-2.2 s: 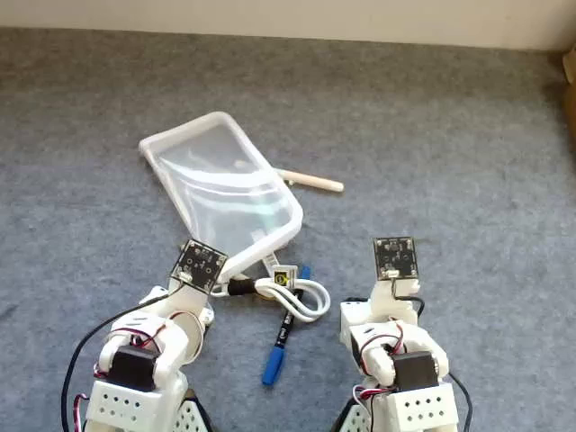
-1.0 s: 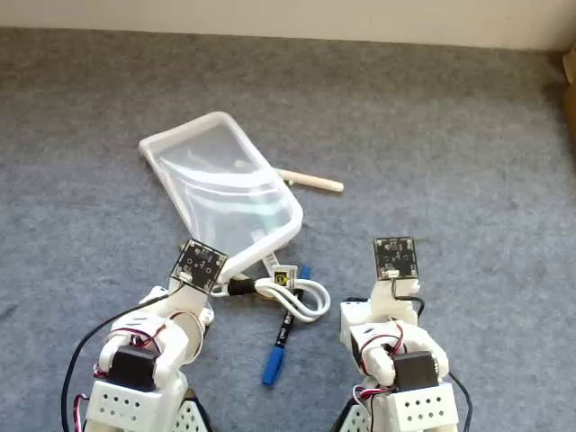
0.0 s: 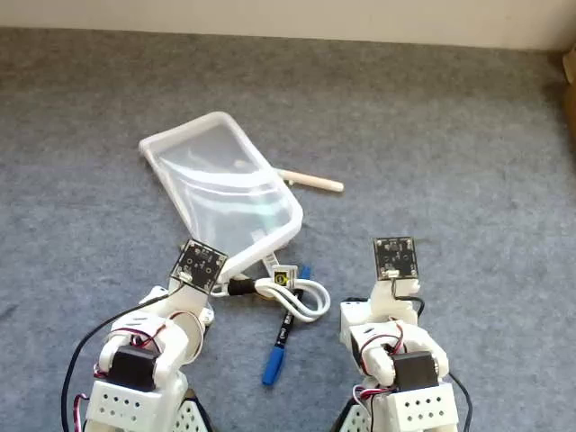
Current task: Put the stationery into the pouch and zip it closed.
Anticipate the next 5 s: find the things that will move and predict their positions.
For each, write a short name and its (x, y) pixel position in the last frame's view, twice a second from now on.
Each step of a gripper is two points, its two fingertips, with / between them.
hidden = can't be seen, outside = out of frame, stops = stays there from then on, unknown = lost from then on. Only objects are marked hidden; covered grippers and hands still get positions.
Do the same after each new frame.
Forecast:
left gripper: (183, 301)/(189, 304) (148, 300)/(155, 300) (126, 305)/(133, 303) (118, 308)/(125, 307) stops
right gripper: (369, 303)/(376, 303) (376, 301)/(384, 301) (372, 288)/(379, 287) (362, 266)/(369, 264) (318, 273)/(324, 270) (268, 286)/(275, 280) (246, 293)/(261, 278) (237, 297)/(257, 276) stops

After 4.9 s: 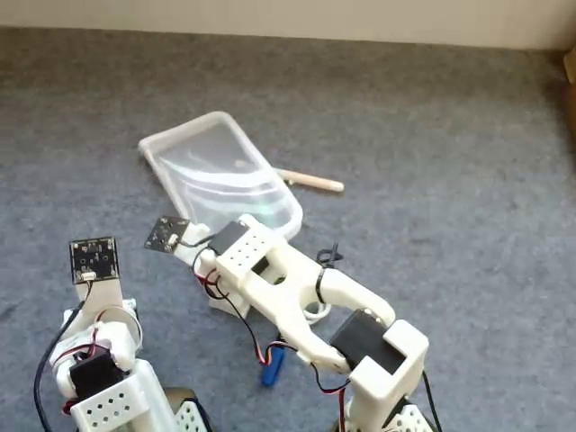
translucent zipper pouch: (221, 190) (219, 189) (217, 187) (217, 187) (217, 187) (217, 187) (217, 185) (218, 182) (218, 179) stops
left gripper: (118, 308)/(125, 307) (118, 308)/(125, 307) (118, 308)/(125, 307) (118, 308)/(125, 307) (118, 308)/(125, 306) (118, 306)/(141, 296) (128, 298)/(171, 285) (145, 287)/(203, 277) (157, 275)/(221, 268) (161, 264)/(218, 257) (162, 260)/(213, 253)
right gripper: (239, 298)/(256, 278) (236, 293)/(250, 277) (238, 290)/(247, 280) (239, 291)/(248, 281) (236, 289)/(245, 279) (234, 282)/(243, 272) (233, 274)/(242, 265) (232, 268)/(241, 259) stops

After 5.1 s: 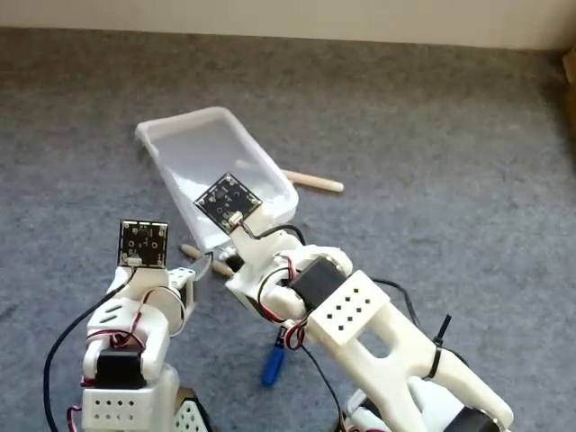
translucent zipper pouch: (216, 175) (217, 179) (221, 187) (213, 186) (206, 185) (206, 185) (213, 182) (219, 179) (212, 181) (202, 183) (198, 194)
left gripper: (162, 259)/(212, 253) (163, 257)/(191, 252) (161, 254)/(168, 253) (157, 253)/(164, 252) (154, 253)/(161, 252) (154, 253)/(161, 252) (150, 253)/(172, 250) (145, 249)/(186, 242) (148, 235)/(179, 229) (150, 234)/(157, 233) (144, 246)/(151, 246)
right gripper: (233, 268)/(242, 259) (233, 270)/(242, 261) (239, 266)/(248, 257) (260, 252)/(270, 243) (278, 242)/(288, 234) (287, 237)/(297, 230) (288, 233)/(298, 226) (283, 233)/(293, 226) (275, 242)/(284, 234) stops

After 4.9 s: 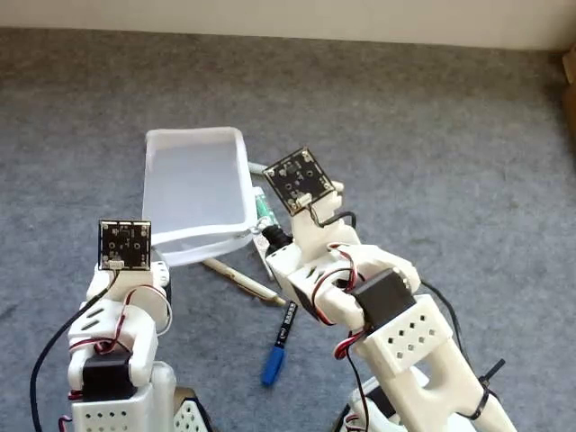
translucent zipper pouch: (199, 193) (195, 198) (189, 206) (177, 210) (168, 210) (163, 210) stops
pastel pink and blue pen: (289, 176) (289, 176) (289, 176) (289, 176) (289, 176) (289, 176) (289, 176) (289, 176) (289, 176) (293, 184) (300, 197)
green and white glue stick: (267, 220) (267, 220) (267, 220) (267, 220) (267, 220) (267, 220) (267, 220) (267, 220) (267, 220) (271, 224) (276, 233)
left gripper: (145, 246)/(152, 246) (141, 248)/(148, 248) (135, 251)/(142, 251) (124, 251)/(131, 250) (113, 248)/(120, 246) (107, 247)/(114, 245) stops
right gripper: (275, 242)/(284, 234) (272, 245)/(296, 229) (273, 259)/(306, 240) (274, 257)/(309, 237) (266, 241)/(301, 221) (247, 217)/(281, 197) (236, 199)/(267, 179) (244, 190)/(271, 170) (251, 186)/(275, 166) (260, 188)/(280, 171) (273, 190)/(287, 179)

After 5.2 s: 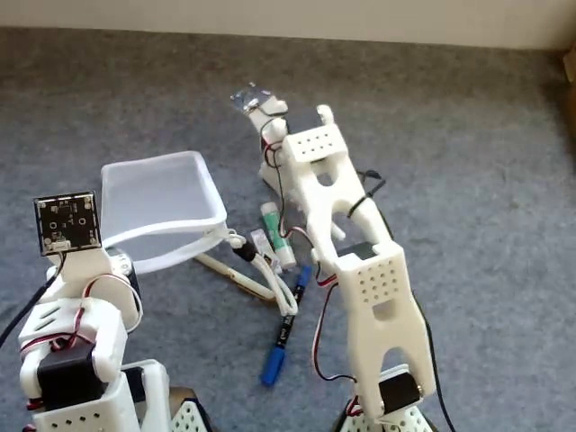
translucent zipper pouch: (161, 211) (161, 211) (161, 203) (168, 202) (176, 207) (176, 203) (175, 198) (176, 190) (178, 180) (180, 175) (180, 175)
pastel pink and blue pen: (303, 202) (307, 203) (307, 205) (301, 211) (299, 213) (309, 204) (315, 192) (319, 180) (307, 172) (278, 173) (241, 182)
left gripper: (105, 248)/(112, 247) (105, 248)/(112, 246) (106, 235)/(114, 233) (113, 228)/(120, 226) (119, 229)/(126, 228) (119, 222)/(126, 221) (118, 208)/(125, 207) (118, 195)/(125, 194) (121, 185)/(128, 183) (122, 180)/(130, 178) (122, 180)/(130, 178)
right gripper: (278, 191)/(290, 182) (281, 189)/(291, 180) (282, 188)/(292, 179) (281, 194)/(292, 186) (284, 195)/(296, 189) (293, 182)/(306, 176) (299, 165)/(312, 160) (303, 149)/(317, 144) (289, 136)/(304, 131) (261, 135)/(278, 130) (222, 149)/(242, 144)

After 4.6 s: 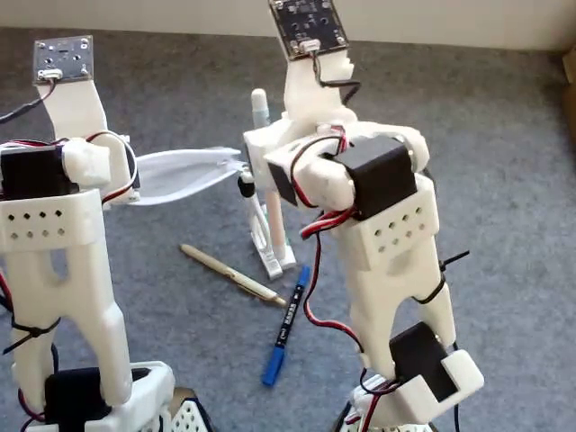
pastel pink and blue pen: (270, 175) (234, 184) (235, 198) (235, 229) (225, 231) (211, 210) (197, 190) (220, 160) (219, 158) (212, 163) (203, 179)
right gripper: (255, 137)/(272, 132) (214, 152)/(234, 147) (216, 168)/(237, 160) (213, 200)/(233, 191) (205, 205)/(226, 195) (198, 188)/(220, 180) (191, 173)/(214, 167) (217, 148)/(240, 146) (216, 146)/(239, 146) (211, 153)/(231, 153) (203, 175)/(227, 174)

